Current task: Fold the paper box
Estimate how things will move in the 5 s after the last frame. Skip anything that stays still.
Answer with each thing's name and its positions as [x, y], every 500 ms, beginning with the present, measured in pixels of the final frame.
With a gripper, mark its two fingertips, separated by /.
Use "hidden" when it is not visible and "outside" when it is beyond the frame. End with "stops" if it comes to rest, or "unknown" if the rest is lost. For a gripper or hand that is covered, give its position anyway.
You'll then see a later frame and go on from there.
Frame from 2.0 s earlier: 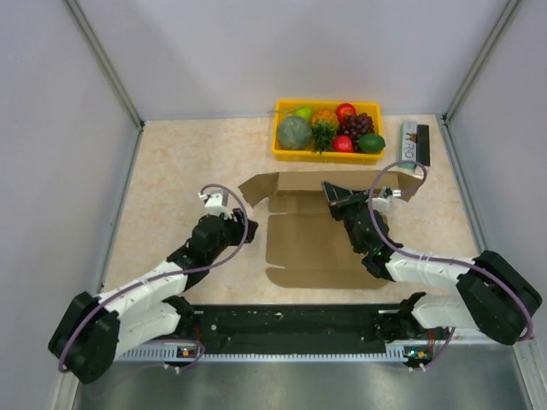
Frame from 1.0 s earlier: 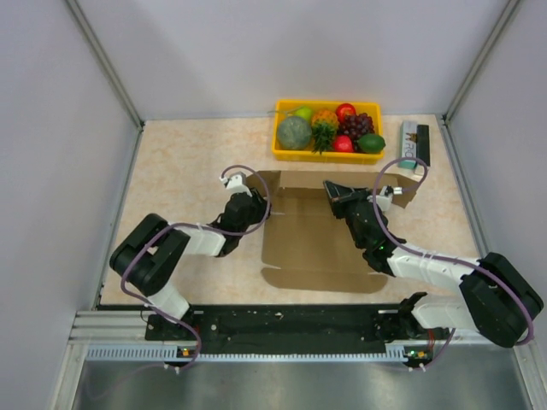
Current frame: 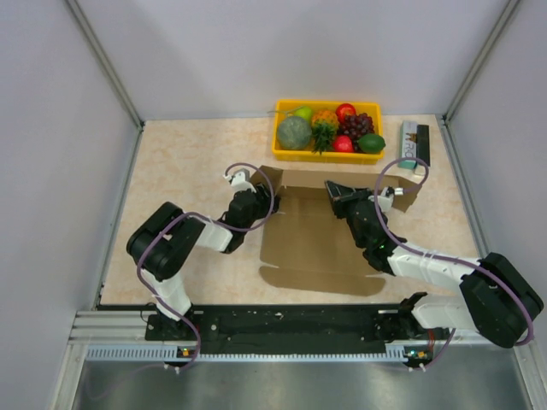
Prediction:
brown cardboard box: [325, 229] [325, 229] [325, 229] [326, 229] [326, 229] [327, 231] [330, 236] [335, 242] [335, 242] [338, 247] [338, 249]
robot's left gripper: [268, 200]/[279, 196] [280, 201]/[287, 200] [282, 207]/[293, 208] [250, 207]/[262, 208] [233, 181]/[241, 177] [263, 190]/[269, 189] [266, 194]/[273, 194] [261, 201]/[270, 202] [260, 222]/[272, 223] [266, 219]/[277, 222] [268, 226]/[280, 232]
robot's right gripper: [327, 182]/[327, 182] [327, 182]/[327, 182] [328, 182]/[328, 183] [328, 183]/[328, 183] [327, 184]/[327, 184] [326, 183]/[326, 183] [324, 181]/[324, 181] [324, 183]/[324, 183] [323, 183]/[323, 183] [326, 191]/[326, 191] [328, 195]/[328, 195]

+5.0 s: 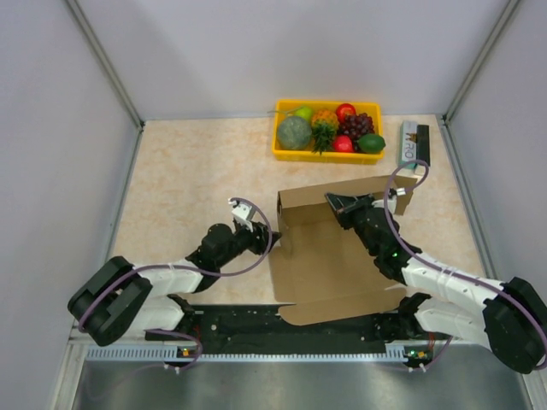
robot's left gripper: [268, 226]/[280, 232] [273, 219]/[286, 227] [275, 214]/[288, 221] [275, 207]/[290, 211] [278, 203]/[279, 204] [278, 206]/[279, 206] [264, 206]/[286, 210] [259, 218]/[286, 229] [250, 196]/[275, 200] [258, 199]/[281, 200] [257, 201]/[280, 204]
robot's right gripper: [328, 195]/[328, 195] [328, 196]/[328, 196] [328, 196]/[328, 196] [328, 196]/[328, 196] [328, 197]/[328, 197] [327, 198]/[327, 198] [328, 197]/[328, 197] [328, 198]/[328, 198] [327, 200]/[328, 203] [320, 200]/[332, 210] [326, 201]/[346, 207]

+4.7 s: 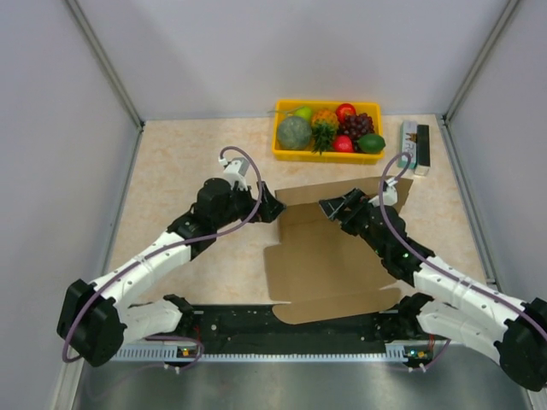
brown cardboard box: [333, 248] [333, 248] [333, 248] [333, 248] [333, 248] [333, 248] [329, 249] [307, 240] [289, 231] [286, 230] [284, 231]
robot's left gripper: [261, 203]/[284, 205] [254, 185]/[277, 190] [251, 218]/[273, 228] [257, 210]/[277, 221] [264, 216]/[285, 226] [266, 212]/[283, 215] [274, 210]/[274, 211] [250, 195]/[251, 195] [221, 187]/[221, 187] stops
robot's right gripper: [320, 201]/[335, 211] [352, 192]/[379, 196] [394, 198]/[413, 213] [382, 228]/[398, 246] [381, 235]/[396, 254] [384, 224]/[399, 242] [386, 220]/[403, 237] [399, 192]/[421, 202] [384, 181]/[401, 185] [348, 212]/[362, 217] [341, 175]/[362, 176]

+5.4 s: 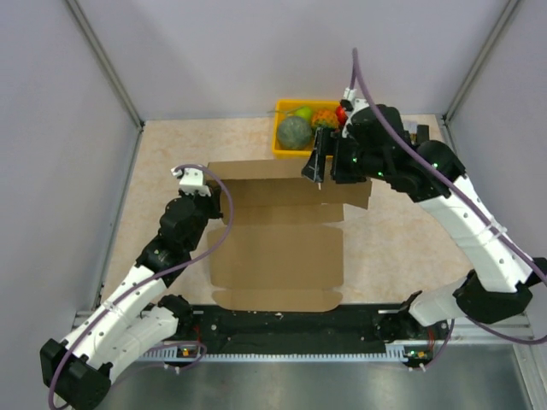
robot's right gripper: [304, 172]/[330, 171] [299, 177]/[323, 182] [299, 167]/[311, 176] [300, 166]/[300, 166] [297, 164]/[308, 174] [332, 211]/[350, 211] [331, 208]/[350, 210] [325, 205]/[337, 206] [315, 204]/[326, 204] [317, 202]/[320, 202] [315, 204]/[317, 203]

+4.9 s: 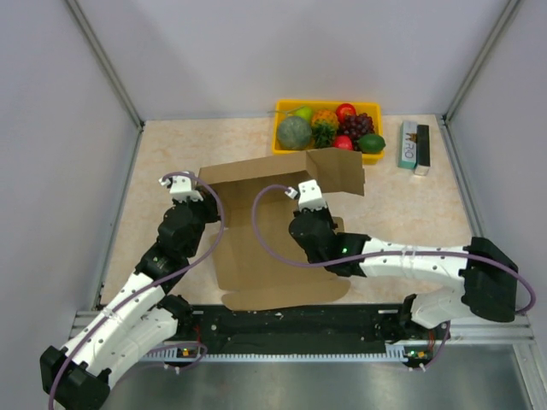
robot's right gripper: [316, 204]/[318, 203] [304, 209]/[325, 201] [359, 206]/[385, 204] [356, 216]/[360, 228] [333, 216]/[331, 226] [330, 208]/[327, 219] [322, 212]/[320, 219] [320, 211]/[319, 212] [321, 212]/[321, 212] [343, 224]/[347, 228] [357, 203]/[371, 198]

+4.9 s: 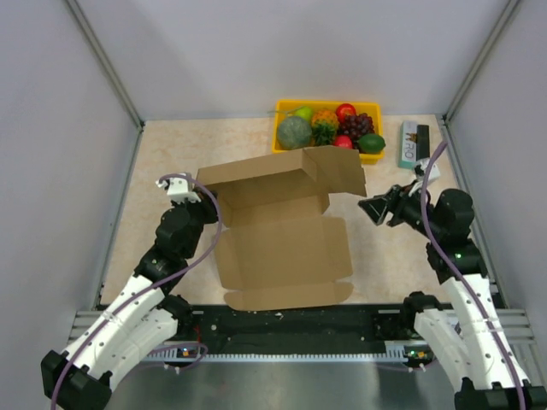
robot's left gripper: [214, 192]/[214, 192] [215, 192]/[215, 192] [219, 191]/[219, 191] stops
robot's right gripper: [360, 201]/[373, 197] [344, 185]/[359, 177] [339, 195]/[340, 195] [320, 206]/[322, 205] [306, 215]/[318, 205] [310, 205]/[317, 198] [303, 207]/[312, 197] [318, 189]/[321, 186] [326, 187]/[337, 181] [316, 194]/[325, 189] [303, 203]/[308, 198]

